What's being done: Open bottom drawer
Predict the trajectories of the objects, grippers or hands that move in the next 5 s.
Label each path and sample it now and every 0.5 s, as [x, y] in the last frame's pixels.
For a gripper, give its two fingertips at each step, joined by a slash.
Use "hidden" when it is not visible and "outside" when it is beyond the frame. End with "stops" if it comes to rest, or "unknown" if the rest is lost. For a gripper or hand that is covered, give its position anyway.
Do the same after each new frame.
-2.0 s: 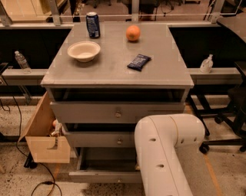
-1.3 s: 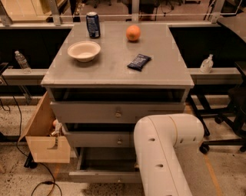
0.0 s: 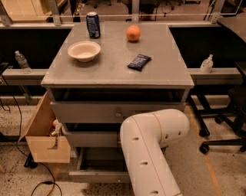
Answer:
white robot gripper: [135, 168]/[136, 164] [135, 168]/[137, 164] [135, 168]/[137, 164] [137, 171]/[139, 167] [138, 172]/[140, 168] stops

